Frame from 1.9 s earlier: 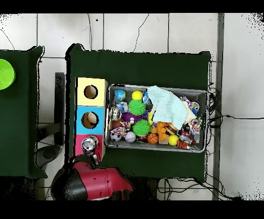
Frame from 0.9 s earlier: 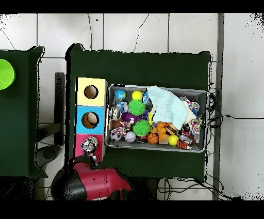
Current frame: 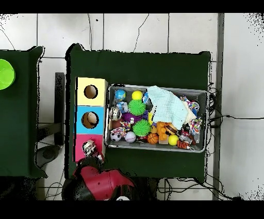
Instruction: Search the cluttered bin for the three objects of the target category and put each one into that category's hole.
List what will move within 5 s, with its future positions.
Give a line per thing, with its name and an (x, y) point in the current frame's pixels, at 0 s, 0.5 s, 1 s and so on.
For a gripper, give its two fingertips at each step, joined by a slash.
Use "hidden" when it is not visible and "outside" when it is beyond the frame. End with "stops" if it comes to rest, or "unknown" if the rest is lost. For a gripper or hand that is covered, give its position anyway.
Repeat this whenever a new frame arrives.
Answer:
gripper: (96, 149)/(96, 149) (99, 144)/(99, 144) (105, 137)/(105, 137) (105, 133)/(105, 133) (104, 134)/(104, 134) (97, 139)/(106, 136) (94, 155)/(103, 152) (90, 166)/(98, 162) (87, 165)/(95, 161) (89, 163)/(97, 158) (93, 158)/(101, 154)

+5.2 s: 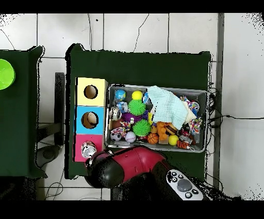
gripper: (94, 156)/(102, 152) (91, 153)/(99, 148) (91, 152)/(99, 147) (92, 152)/(99, 147) (91, 150)/(99, 145) (91, 149)/(99, 143) (91, 148)/(98, 143) (89, 149)/(96, 143) (88, 148)/(94, 144) (92, 145)/(92, 145) (94, 143)/(94, 143)

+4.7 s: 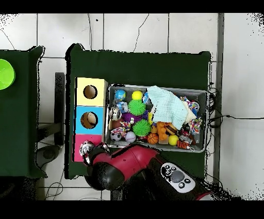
gripper: (92, 145)/(92, 145) (94, 141)/(94, 141) (101, 134)/(101, 134) (110, 132)/(110, 132) (103, 135)/(103, 135) (87, 144)/(94, 138) (90, 148)/(96, 142) (92, 146)/(99, 141) (92, 146)/(99, 141) (91, 146)/(98, 141) (88, 147)/(95, 142)

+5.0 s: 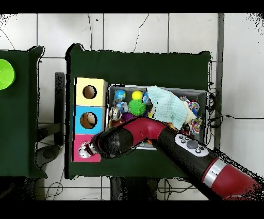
gripper: (88, 147)/(95, 142) (89, 145)/(89, 145) (88, 145)/(88, 145) (90, 147)/(90, 147) (94, 150)/(94, 150) (96, 150)/(96, 150) (90, 151)/(90, 151) (82, 153)/(82, 153) (86, 153)/(86, 153) (93, 153)/(93, 153) (94, 150)/(94, 150)

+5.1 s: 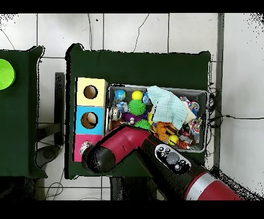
gripper: (94, 150)/(94, 150) (94, 150)/(94, 150) (94, 150)/(94, 150) (80, 146)/(80, 146) (49, 133)/(49, 133) (48, 141)/(48, 141) (63, 163)/(63, 163) (79, 168)/(79, 168) (87, 168)/(87, 168) (103, 175)/(103, 175) (104, 165)/(104, 165)

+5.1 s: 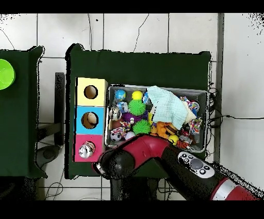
gripper: (102, 161)/(102, 161) (99, 155)/(99, 155) (95, 160)/(101, 155) (89, 161)/(95, 155) (87, 161)/(93, 155) (88, 162)/(94, 156) (88, 162)/(94, 155) (87, 160)/(93, 153) stops

